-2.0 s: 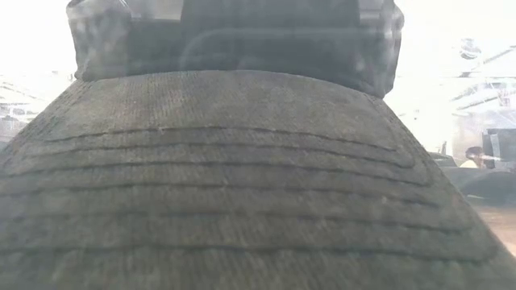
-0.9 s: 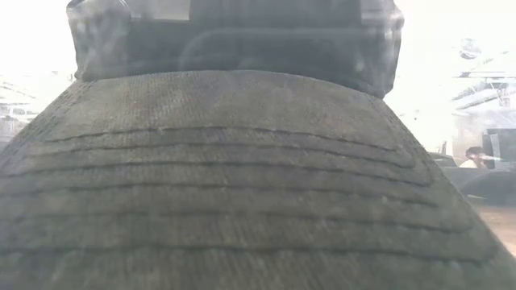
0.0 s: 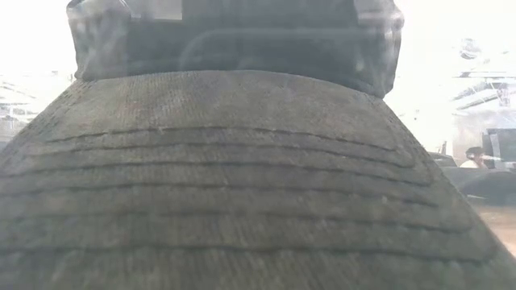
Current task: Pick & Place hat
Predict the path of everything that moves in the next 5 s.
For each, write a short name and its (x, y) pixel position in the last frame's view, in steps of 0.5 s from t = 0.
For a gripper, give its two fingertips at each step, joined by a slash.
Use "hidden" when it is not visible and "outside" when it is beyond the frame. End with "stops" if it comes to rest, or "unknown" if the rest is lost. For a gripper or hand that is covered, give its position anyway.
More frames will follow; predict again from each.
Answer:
robot gripper: outside outside outside (407, 81)/(431, 76) (387, 93)/(411, 90) (387, 108)/(409, 106) (387, 124)/(407, 122) (388, 138)/(407, 136) (394, 144)/(414, 141) (399, 149)/(419, 145) (399, 150)/(419, 147)

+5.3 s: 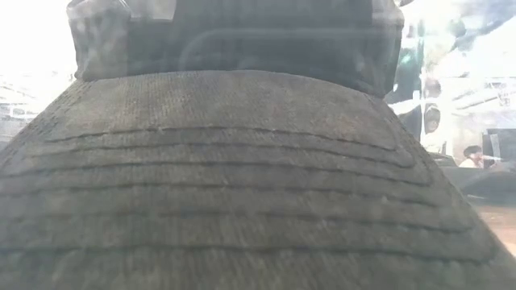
robot gripper: (399, 151)/(419, 147) (385, 135)/(405, 129) (387, 137)/(407, 130) (390, 138)/(410, 133) (392, 140)/(412, 135) (395, 141)/(414, 137) (392, 105)/(413, 102) (402, 89)/(421, 90) (408, 94)/(425, 100) (412, 95)/(430, 100) (414, 95)/(434, 96)

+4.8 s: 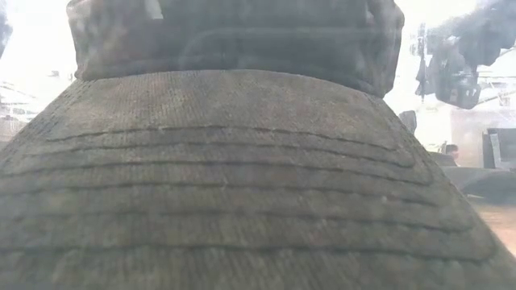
black visor hat: (246, 157) (246, 157) (246, 157) (246, 157) (246, 157) (247, 158) (253, 162) (260, 164) (269, 161) (287, 166) (294, 167)
black visor hat: hidden hidden hidden hidden hidden hidden hidden hidden hidden (238, 47) (240, 33)
robot gripper: (416, 93)/(435, 95) (410, 97)/(431, 97) (406, 81)/(410, 96) (400, 71)/(407, 84) outside outside outside outside outside outside outside

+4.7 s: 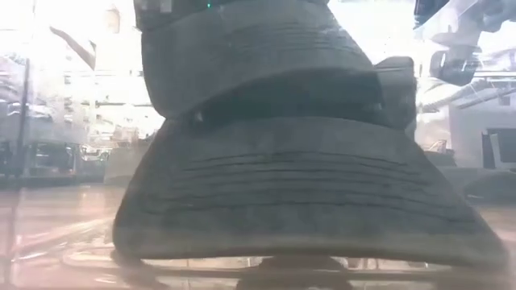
black visor hat: (238, 47) (241, 24) (250, 34) (263, 68) (275, 101) (281, 114) stops

